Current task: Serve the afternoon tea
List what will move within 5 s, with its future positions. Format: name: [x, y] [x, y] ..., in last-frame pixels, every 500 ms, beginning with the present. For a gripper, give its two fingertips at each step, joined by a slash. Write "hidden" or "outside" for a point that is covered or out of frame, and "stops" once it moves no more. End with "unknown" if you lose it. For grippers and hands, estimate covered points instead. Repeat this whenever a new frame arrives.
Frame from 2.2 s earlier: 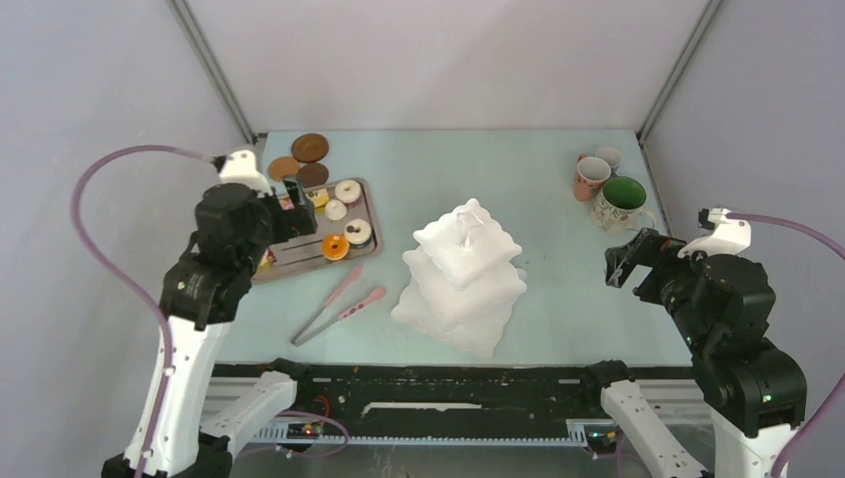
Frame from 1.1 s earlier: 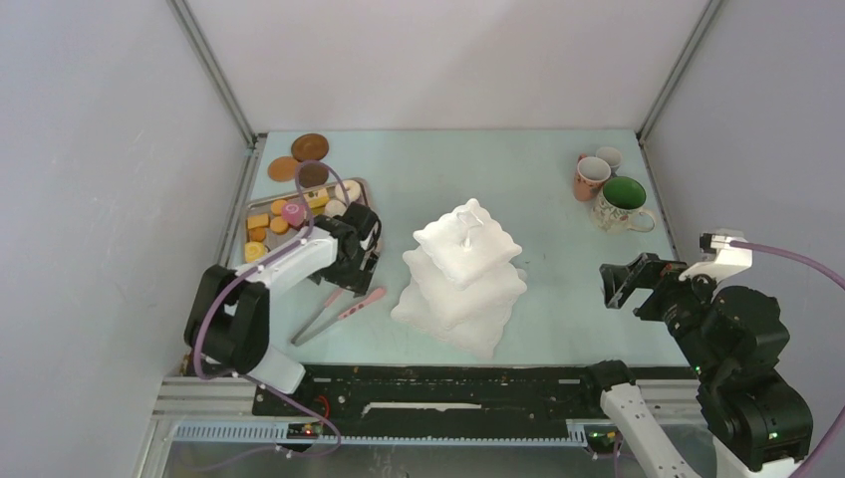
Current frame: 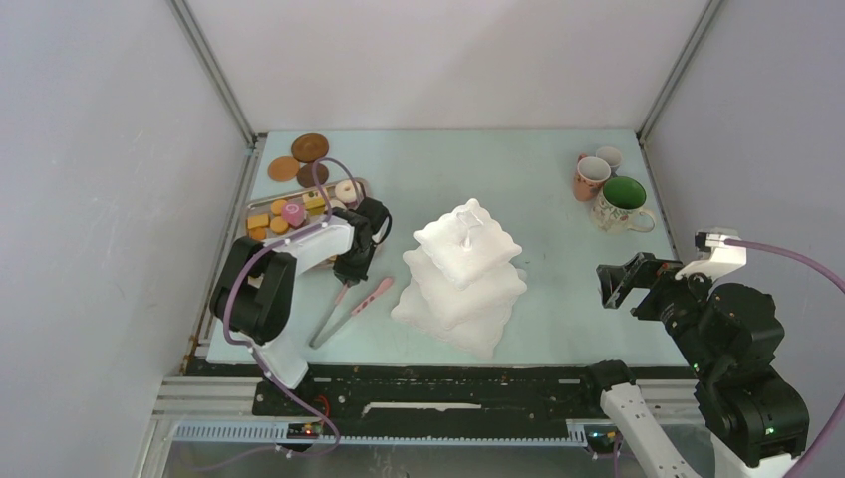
pink-tipped tongs: [347, 305] [356, 296] [370, 281] [374, 277] [374, 277] [374, 277] [374, 277] [374, 278] [374, 279] [368, 280] [363, 267]
robot's left gripper: [348, 283]/[349, 284] [352, 273]/[352, 273] [366, 259]/[367, 259] [355, 252]/[380, 256] [345, 277]/[380, 277] [353, 279]/[387, 279] [359, 280]/[384, 276] [357, 285]/[387, 275] [358, 283]/[385, 276] [358, 285]/[377, 281] [352, 269]/[370, 265]
robot's right gripper: [602, 263]/[649, 268] [601, 263]/[649, 268] [600, 263]/[648, 268] [597, 265]/[644, 269] [584, 270]/[628, 272] [573, 274]/[615, 273] [572, 274]/[613, 274] [570, 274]/[611, 274] [567, 276]/[607, 277] [564, 276]/[604, 277] [567, 269]/[607, 270]

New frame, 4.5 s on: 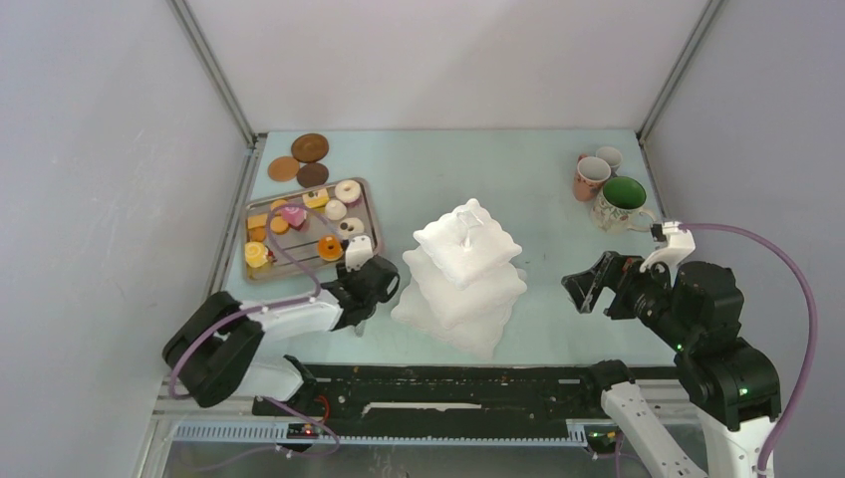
pink-tipped tongs: [367, 280] [363, 266] [367, 272] [372, 269] [375, 269] [377, 269] [377, 270] [375, 270] [357, 250] [333, 236] [306, 240]
robot's left gripper: [357, 286]/[376, 282] [351, 268]/[369, 265] [361, 275]/[378, 274] [359, 270]/[387, 270] [352, 285]/[386, 284] [358, 280]/[385, 277] [362, 276]/[381, 272] [363, 277]/[379, 275] [355, 251]/[371, 248] [324, 261]/[338, 253] [298, 259]/[312, 252]
robot's right gripper: [564, 276]/[604, 276] [567, 268]/[607, 269] [567, 269]/[607, 271] [567, 269]/[607, 271] [562, 274]/[601, 276] [556, 279]/[595, 279] [553, 277]/[592, 276] [554, 276]/[592, 276] [560, 267]/[599, 268] [562, 258]/[602, 258] [563, 256]/[603, 256]

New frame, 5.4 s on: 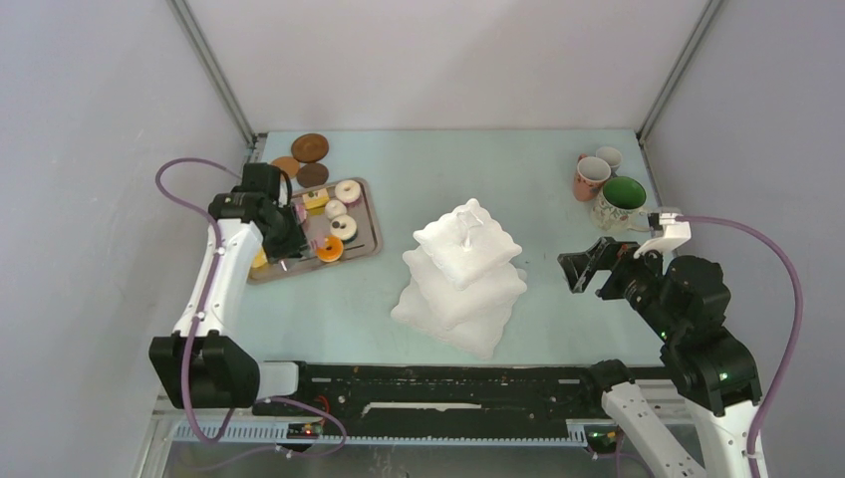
pink-tipped tongs: [304, 247] [305, 247] [305, 250] [306, 248] [313, 248] [318, 249] [319, 248] [319, 244] [315, 243] [332, 251] [354, 271]
orange donut: [329, 248] [329, 248] [329, 248] [329, 248] [330, 248] [331, 248] [331, 248] [330, 247] [327, 242] [344, 241] [373, 257]
robot's left gripper: [292, 260]/[306, 254] [298, 258]/[312, 253] [296, 263]/[309, 258] [296, 262]/[310, 255] [303, 262]/[318, 256] [307, 261]/[323, 256] [308, 262]/[325, 258] [311, 256]/[323, 253] [305, 253]/[318, 250] [326, 265]/[339, 262] [346, 284]/[359, 285]

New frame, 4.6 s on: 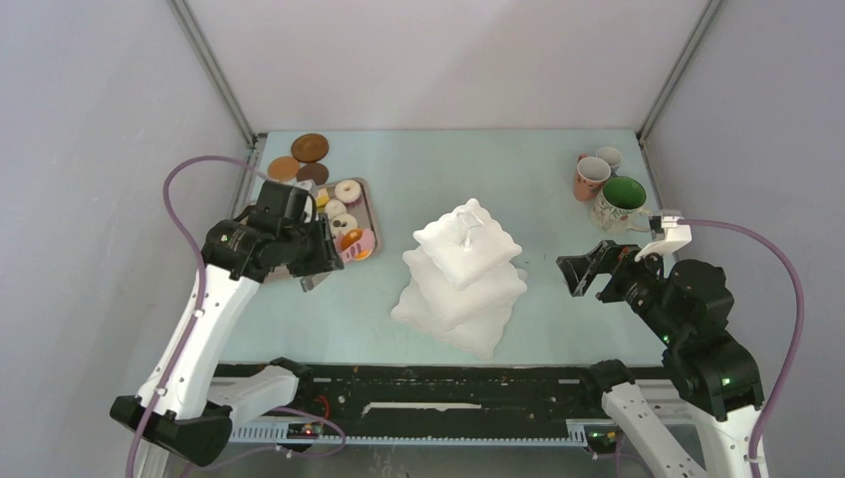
pink-tipped tongs: [338, 255] [360, 277] [375, 274] [389, 270] [397, 267] [399, 267] [396, 267] [392, 268] [381, 270] [363, 272] [345, 263]
orange donut: [351, 242] [381, 263] [400, 260] [418, 257] [425, 257] [426, 258] stops
robot's left gripper: [328, 268]/[341, 265] [348, 287]/[361, 288] [357, 290]/[369, 295] [381, 278]/[393, 283] [390, 270]/[402, 275] [391, 271]/[403, 276] [389, 269]/[405, 277] [385, 269]/[403, 278] [375, 268]/[393, 277] [353, 273]/[370, 280] [313, 277]/[331, 280]

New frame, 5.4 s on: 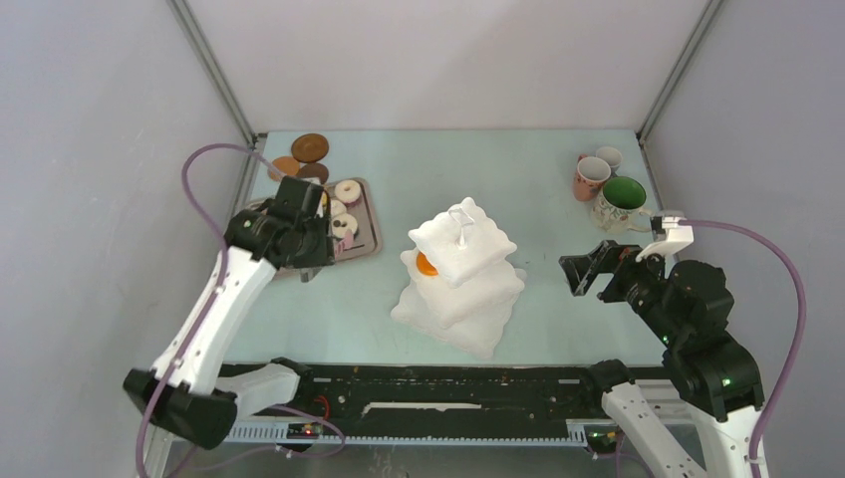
pink-tipped tongs: [329, 248] [333, 222] [337, 212] [338, 211] [362, 240] [390, 274] [388, 273] [388, 273] [388, 273] [384, 279] [374, 296]
robot's left gripper: [311, 261]/[329, 259] [323, 237]/[339, 234] [329, 228]/[344, 223] [329, 229]/[346, 224] [329, 237]/[346, 232] [324, 258]/[353, 250] [347, 266]/[381, 262] [367, 272]/[399, 274] [371, 275]/[402, 278] [369, 281]/[390, 279] [363, 309]/[382, 305]
robot's right gripper: [562, 255]/[602, 255] [562, 253]/[602, 254] [563, 252]/[604, 253] [564, 251]/[604, 253] [563, 251]/[604, 253] [562, 252]/[603, 254] [561, 253]/[602, 255] [559, 260]/[599, 262] [555, 261]/[594, 264] [555, 268]/[594, 271] [556, 269]/[595, 271]

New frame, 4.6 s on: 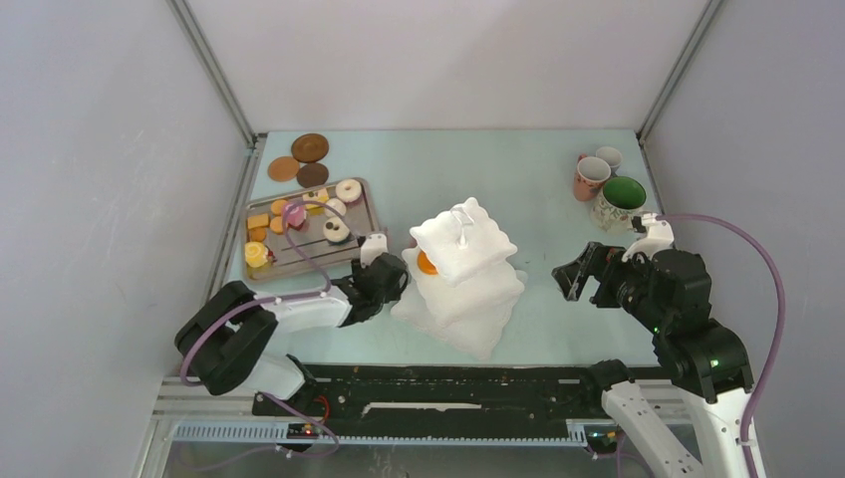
pink-tipped tongs: [383, 281] [371, 301] [370, 301] [371, 300] [369, 306] [353, 309] [351, 290] [361, 275] stops
robot's left gripper: [372, 285]/[392, 283] [362, 314]/[381, 310] [357, 313]/[382, 307] [354, 307]/[379, 301] [362, 310]/[380, 306] [352, 322]/[369, 317] [337, 294]/[354, 289] [350, 273]/[377, 267] [346, 289]/[379, 284] [357, 286]/[381, 281] [361, 288]/[373, 286]
robot's right gripper: [555, 269]/[594, 271] [556, 269]/[595, 271] [557, 272]/[596, 274] [550, 276]/[588, 276] [546, 277]/[584, 275] [550, 273]/[588, 272] [553, 271]/[591, 270] [550, 271]/[588, 270] [546, 274]/[584, 274] [543, 278]/[581, 279] [539, 276]/[575, 276]

